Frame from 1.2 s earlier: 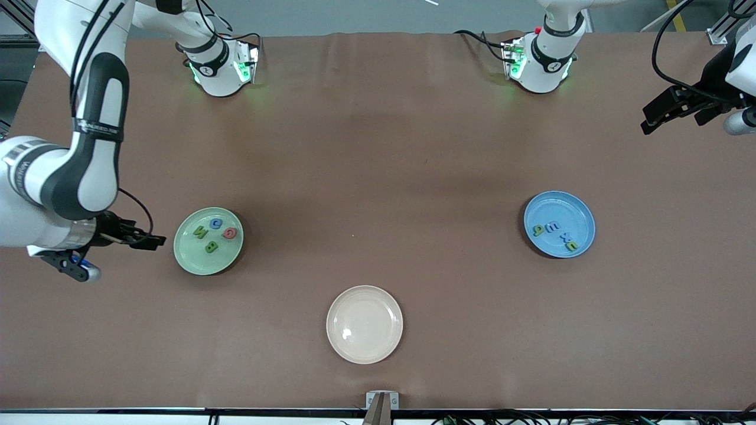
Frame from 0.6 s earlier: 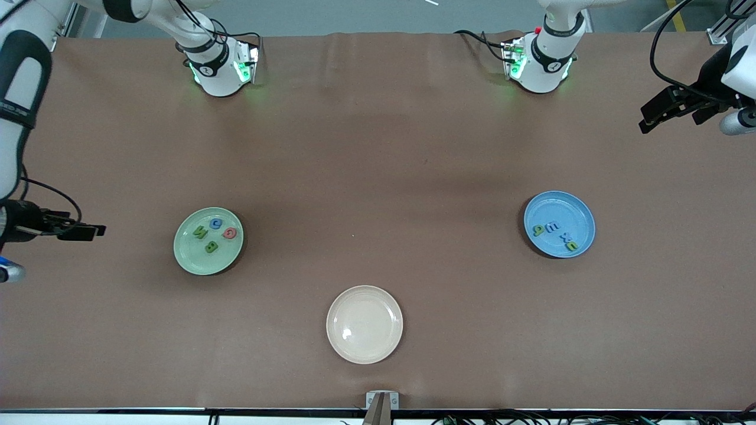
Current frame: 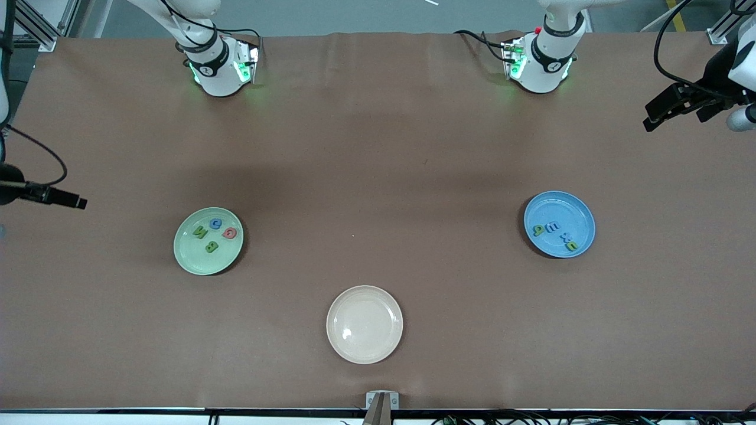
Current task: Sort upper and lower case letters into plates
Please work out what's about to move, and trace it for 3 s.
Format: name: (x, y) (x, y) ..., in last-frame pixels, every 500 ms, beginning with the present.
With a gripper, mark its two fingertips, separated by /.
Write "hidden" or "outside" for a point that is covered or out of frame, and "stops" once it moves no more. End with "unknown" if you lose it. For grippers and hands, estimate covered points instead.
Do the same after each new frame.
robot's left gripper: (647, 128)/(696, 119) (649, 127)/(698, 118) (653, 127)/(702, 118) (654, 127)/(703, 118) (662, 129)/(711, 119) (664, 130)/(714, 120) (651, 127)/(703, 122)
robot's right gripper: (47, 198)/(84, 206) (59, 169)/(99, 175) (52, 150)/(94, 155) (49, 142)/(92, 146) (46, 139)/(90, 143) (33, 136)/(79, 140) outside/(45, 129)

